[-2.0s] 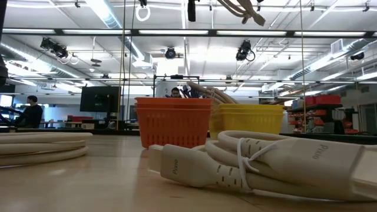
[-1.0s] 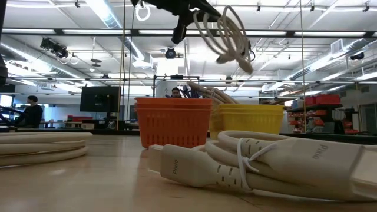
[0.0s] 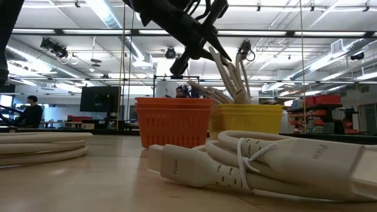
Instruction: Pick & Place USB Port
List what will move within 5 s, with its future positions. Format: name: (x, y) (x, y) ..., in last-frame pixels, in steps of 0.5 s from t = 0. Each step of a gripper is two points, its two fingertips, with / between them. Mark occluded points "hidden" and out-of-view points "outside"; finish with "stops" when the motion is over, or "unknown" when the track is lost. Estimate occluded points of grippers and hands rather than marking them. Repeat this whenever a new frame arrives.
coiled white cable: (232, 81) (230, 86) (233, 91) (231, 93) stops
coiled white cable: (28, 150) (28, 150) (28, 150) (28, 150) (28, 150) (28, 150) (28, 150) (28, 150) (23, 139) (60, 100) (136, 44)
robot's left gripper: (228, 63)/(230, 60) (223, 69)/(228, 63) (220, 72)/(229, 61) (209, 67)/(217, 57) (94, 57)/(90, 49) (24, 110)/(9, 102) (67, 115)/(58, 105) (52, 148)/(40, 142) (48, 152)/(47, 151) (77, 74)/(77, 73) (147, 8)/(147, 7)
robot's right gripper: outside outside outside outside outside outside (246, 2)/(248, 7) outside outside outside/(246, 3) outside

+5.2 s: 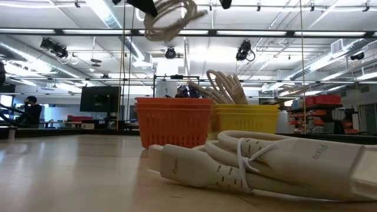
coiled white cable: (172, 18) (176, 15) (180, 13) (184, 13) (185, 25) (201, 45) (242, 60) (265, 18) (271, 48) (267, 39) (260, 30)
robot's left gripper: (155, 16)/(156, 15) (159, 21)/(160, 20) (162, 15)/(163, 14) (168, 10)/(168, 10) (168, 10)/(170, 9) (164, 15)/(165, 14) (157, 24)/(159, 23) stops
robot's right gripper: outside outside outside/(198, 7) outside (200, 11)/(200, 12) (213, 35)/(213, 35) (247, 48)/(247, 48) (289, 10)/(289, 11) (272, 14)/(272, 15) (286, 32)/(286, 33) (281, 18)/(281, 19)

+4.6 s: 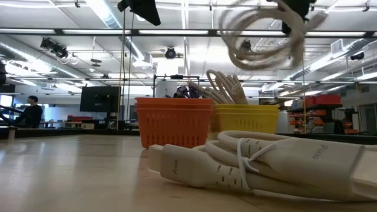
coiled white cable: (229, 94) (229, 94) (227, 95) (224, 96) (222, 97) (222, 97) (222, 97) (221, 97) (219, 97) (221, 97) (223, 96)
coiled white cable: (266, 34) (258, 29) (257, 47) (256, 65) (254, 82) (256, 82) (256, 81) (253, 78) (251, 75) (249, 80) (248, 86)
robot's right gripper: (278, 18)/(278, 18) (270, 11)/(270, 12) (269, 23)/(269, 24) (281, 39)/(281, 40) (264, 55)/(264, 56) (270, 57)/(271, 57) (265, 60)/(265, 61) (260, 54)/(261, 55) (260, 54)/(260, 54) (253, 45)/(255, 50) (230, 35)/(231, 42)

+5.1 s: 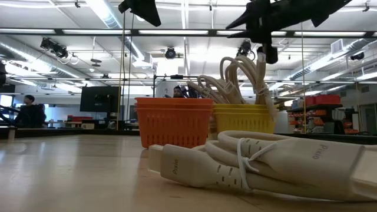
coiled white Pixio cable: (276, 165) (276, 165) (276, 165) (276, 165) (276, 165) (276, 165) (277, 165) (282, 163) (282, 166) (280, 169) (292, 170)
robot's left gripper: (158, 26)/(160, 25) (155, 28)/(157, 27) (157, 27)/(159, 26) (148, 37)/(149, 33) (152, 50)/(156, 42) (218, 71)/(227, 62) (201, 141)/(214, 130) (208, 152)/(233, 133) (218, 134)/(218, 134) (231, 121)/(246, 104) (216, 146)/(251, 116)
robot's right gripper: (226, 30)/(228, 37) (253, 17)/(253, 26) (326, 17)/(325, 29) (327, 44)/(326, 53) (295, 44)/(294, 51) (287, 33)/(285, 39) (293, 28)/(291, 34) (293, 28)/(291, 34) (289, 30)/(288, 36) (291, 29)/(289, 35) (293, 27)/(291, 34)

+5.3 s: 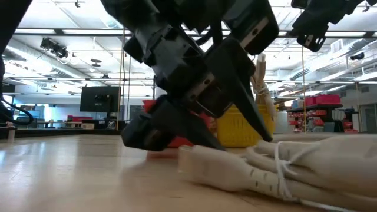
coiled white cable: (248, 88) (248, 88) (248, 88) (250, 88) (255, 88) (260, 88) (263, 88) stops
coiled white Pixio cable: (310, 173) (328, 172) (321, 153) (306, 92) (276, 65) (245, 38) (225, 28) (218, 35) (213, 39) (219, 35) (224, 30)
robot's left gripper: (223, 172)/(255, 146) (254, 177)/(256, 175) (248, 148)/(249, 147) (249, 76)/(250, 76) outside outside (200, 11)/(200, 11) (198, 18)/(198, 18) (189, 20)/(189, 19) (195, 12)/(195, 12) (204, 7)/(204, 7)
robot's right gripper: (293, 28)/(291, 34) (293, 28)/(292, 35) (292, 30)/(290, 37) (305, 50)/(303, 55) (300, 42)/(298, 47) (282, 15)/(280, 22) outside outside/(246, 2) outside/(247, 8) outside/(245, 5) (240, 1)/(239, 6)

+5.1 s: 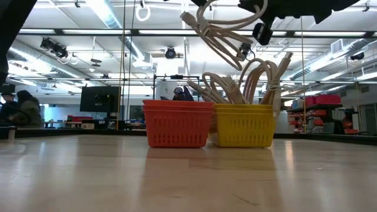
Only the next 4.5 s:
coiled white Pixio cable: (226, 29) (229, 19) (232, 9) (237, 6) (249, 30) (255, 49) (259, 39) (263, 36) (258, 38) (251, 40)
robot's left gripper: (203, 7)/(203, 7) (203, 10)/(204, 9) (180, 29)/(181, 28) (184, 30)/(185, 29) (182, 32)/(184, 31) (182, 32)/(184, 31) (181, 34)/(182, 34) (180, 37)/(181, 37) (184, 36)/(185, 35) (185, 35)/(186, 35)
robot's right gripper: (240, 3)/(239, 5) (240, 3)/(240, 3) (247, 6)/(247, 6) outside (257, 7)/(257, 7) (262, 31)/(261, 31) (265, 17)/(265, 17) (284, 14)/(284, 14) (279, 17)/(279, 17) (270, 20)/(269, 20)

